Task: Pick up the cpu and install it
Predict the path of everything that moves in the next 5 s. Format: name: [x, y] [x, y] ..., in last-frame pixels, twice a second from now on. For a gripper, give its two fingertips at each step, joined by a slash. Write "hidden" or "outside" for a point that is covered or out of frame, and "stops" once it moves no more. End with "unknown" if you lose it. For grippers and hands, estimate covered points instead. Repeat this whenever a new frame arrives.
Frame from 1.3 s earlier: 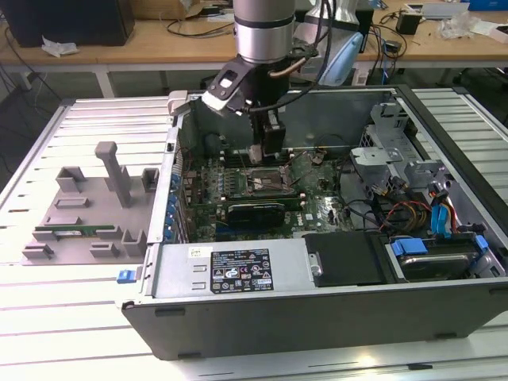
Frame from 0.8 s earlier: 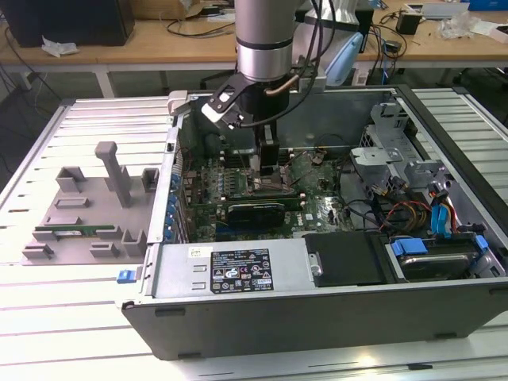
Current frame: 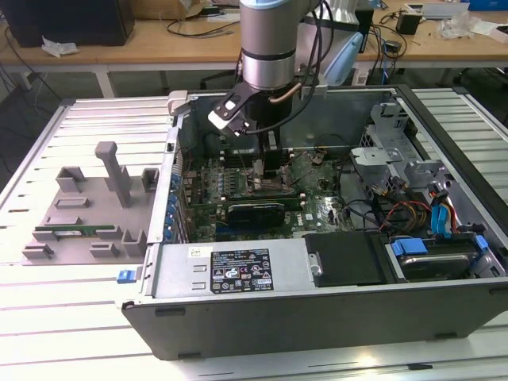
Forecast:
square silver CPU: [268, 168] [268, 171] [268, 173] [268, 175] stops
gripper: [269, 179]/[266, 163] [269, 184]/[266, 168] [269, 183]/[266, 168] [269, 186]/[265, 171] stops

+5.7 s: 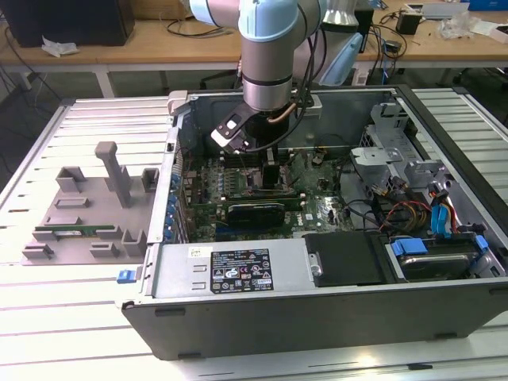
gripper: [268, 190]/[265, 172] [268, 189]/[265, 171] [269, 183]/[266, 165] [269, 182]/[266, 164] [269, 182]/[266, 164] [268, 178]/[267, 170] [267, 174]/[267, 174] [267, 178]/[267, 177] stops

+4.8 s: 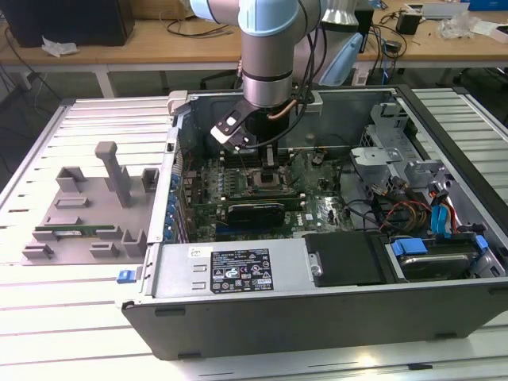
gripper: [267, 181]/[267, 181] [267, 179]/[267, 179] [267, 172]/[267, 172] [268, 161]/[268, 161] [268, 161]/[268, 161] [268, 161]/[268, 161] [268, 161]/[268, 161] [268, 161]/[268, 161] [268, 161]/[268, 160] stops

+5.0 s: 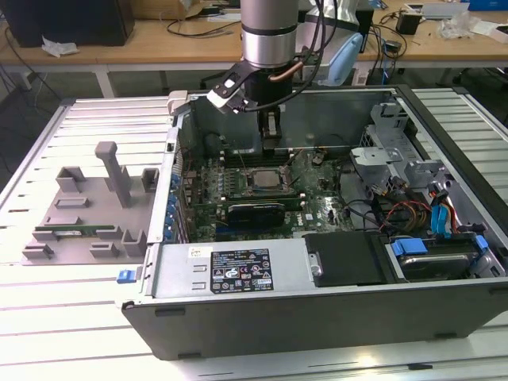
gripper: [269, 157]/[269, 157] [275, 157]/[275, 157] [276, 155]/[276, 155] [276, 154]/[276, 154] [281, 154]/[281, 154] [290, 154]/[290, 153] [302, 153]/[302, 153] [314, 153]/[314, 153] [318, 157]/[318, 157] [316, 163]/[316, 162] [316, 163]/[316, 163]

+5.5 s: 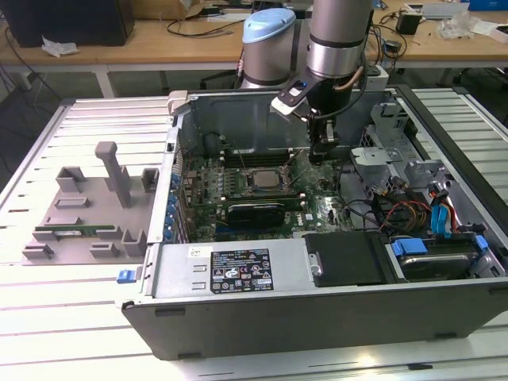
metal CPU socket load plate: [291, 164] [289, 163] [284, 163] [279, 164] [276, 169] [272, 174] [268, 178] stops
gripper: [314, 163]/[313, 163] [307, 163]/[307, 163] [299, 163]/[298, 163] [288, 164]/[288, 163] [283, 164]/[283, 163] [283, 165]/[283, 165] [281, 168]/[281, 167] [275, 169]/[275, 168] stops

